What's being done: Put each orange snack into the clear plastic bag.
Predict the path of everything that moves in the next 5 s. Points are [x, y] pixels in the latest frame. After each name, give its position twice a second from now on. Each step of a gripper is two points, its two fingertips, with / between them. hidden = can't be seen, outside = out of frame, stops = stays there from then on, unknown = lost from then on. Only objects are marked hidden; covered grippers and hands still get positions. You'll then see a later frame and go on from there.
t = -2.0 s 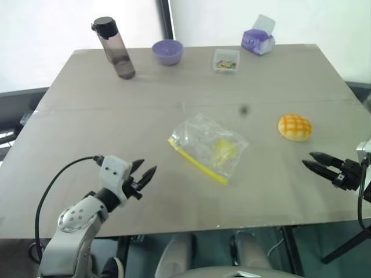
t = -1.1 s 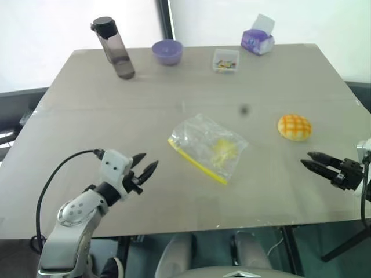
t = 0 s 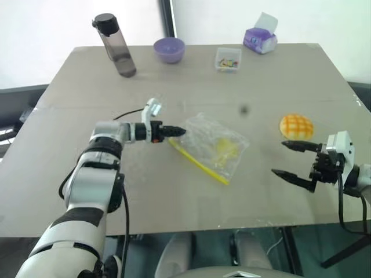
clear plastic bag with yellow zipper: [208, 147] [219, 149] [221, 145] [216, 141] [212, 138] [211, 142] [207, 137] [201, 129] [201, 124] stops
left gripper: [183, 130]/[186, 131] [192, 144]/[194, 145] [195, 138]/[197, 138] [191, 136]/[192, 136] [187, 135]/[188, 134] [192, 142]/[194, 142] [181, 147]/[182, 147] [178, 153]/[183, 163] [183, 131]/[190, 140] [179, 135]/[185, 144] [183, 142]/[188, 151]
right gripper: [282, 142]/[271, 170] [285, 144]/[272, 171] [284, 144]/[272, 173] [265, 143]/[254, 169] [250, 141]/[241, 164] [243, 147]/[240, 155] [243, 144]/[242, 146] [237, 127]/[235, 130] stops

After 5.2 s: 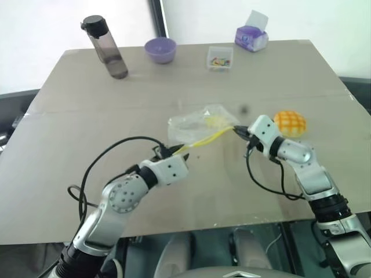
clear plastic bag with yellow zipper: [200, 126] [200, 126] [201, 125] [204, 125] [208, 123] [212, 123] [213, 124] [214, 125] [209, 122] [203, 115] [202, 115]
left gripper: [184, 145]/[189, 153] [184, 141]/[188, 150] [184, 140]/[187, 146] [186, 140]/[187, 143] [189, 138]/[190, 141] [192, 136]/[193, 139] [195, 137]/[197, 140] [196, 137]/[198, 140] [192, 133]/[194, 136] [187, 130]/[188, 132] [185, 129]/[187, 132]
right gripper: [234, 126]/[233, 129] [234, 126]/[233, 129] [233, 127]/[231, 131] [229, 129]/[226, 133] [224, 130]/[222, 133] [219, 131]/[217, 133] [227, 130]/[225, 132] [234, 124]/[227, 134] [257, 115]/[241, 133] [291, 116]/[275, 124] [291, 123]/[284, 125]

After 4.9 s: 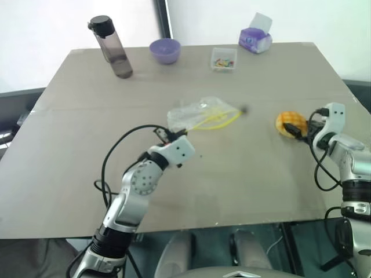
clear plastic bag with yellow zipper: [202, 115] [200, 114] [203, 113] [212, 116] [218, 120] [221, 120] [217, 121] [215, 121] [216, 120] [227, 104] [233, 103]
round orange bun: [292, 125] [285, 125] [256, 131] [237, 131] [229, 125] [229, 122] [226, 123] [225, 124] [227, 123] [236, 110] [236, 111]
left gripper: [185, 129]/[187, 132] [184, 130]/[186, 133] [187, 128]/[188, 131] [196, 129]/[197, 133] [207, 133]/[208, 137] [209, 133]/[210, 137] [202, 130]/[204, 134] [198, 129]/[200, 132] [198, 128]/[200, 131] [202, 97]/[204, 100] [205, 85]/[207, 88]
right gripper: [291, 122]/[283, 124] [286, 125]/[282, 126] [261, 129]/[257, 132] [242, 128]/[239, 132] [236, 124]/[233, 129] [238, 119]/[230, 126] [261, 127]/[250, 141] [262, 126]/[251, 145] [251, 125]/[246, 135] [261, 98]/[259, 102] [259, 82]/[255, 90]

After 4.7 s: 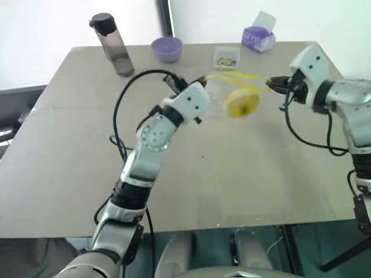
clear plastic bag with yellow zipper: [234, 94] [232, 108] stops
round orange bun: [241, 103] [232, 116] stops
left gripper: [205, 76]/[207, 80] [205, 90]/[206, 94] stops
right gripper: [268, 79]/[266, 83] [253, 85]/[248, 95] [228, 84]/[225, 95] [209, 83]/[206, 94] [210, 84]/[208, 96] [211, 85]/[209, 97] [212, 86]/[211, 97] [212, 87]/[211, 96] [213, 88]/[211, 95] [210, 85]/[208, 97] [210, 89]/[209, 93]

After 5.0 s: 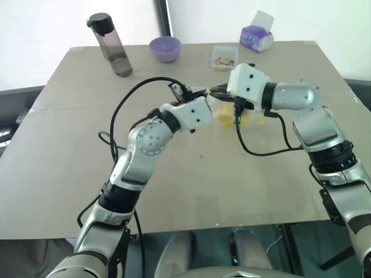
clear plastic bag with yellow zipper: [232, 108] [232, 108] [229, 107] [227, 107] [227, 107] [227, 107] [227, 107] [222, 108] [215, 110] [220, 96] [225, 109]
round orange bun: [232, 115] [231, 115] [229, 114] [227, 114] [226, 114] [227, 114] [227, 114] [224, 114] [222, 115] [228, 101] [235, 110]
left gripper: [206, 89]/[208, 93] [205, 89]/[206, 93] [200, 87]/[202, 91] [200, 86]/[201, 90] [201, 86]/[202, 90] [202, 87]/[203, 90] [202, 87]/[203, 90] [196, 89]/[197, 92] [186, 92]/[188, 95] [191, 75]/[193, 77] [194, 103]/[202, 108]
right gripper: [210, 89]/[209, 93] [211, 89]/[210, 94] [212, 91]/[211, 95] [210, 82]/[207, 98] [210, 81]/[207, 97] [209, 82]/[207, 95] [209, 84]/[207, 92] [212, 87]/[211, 92] [227, 93]/[226, 97] [245, 77]/[243, 81] [257, 102]/[253, 110]

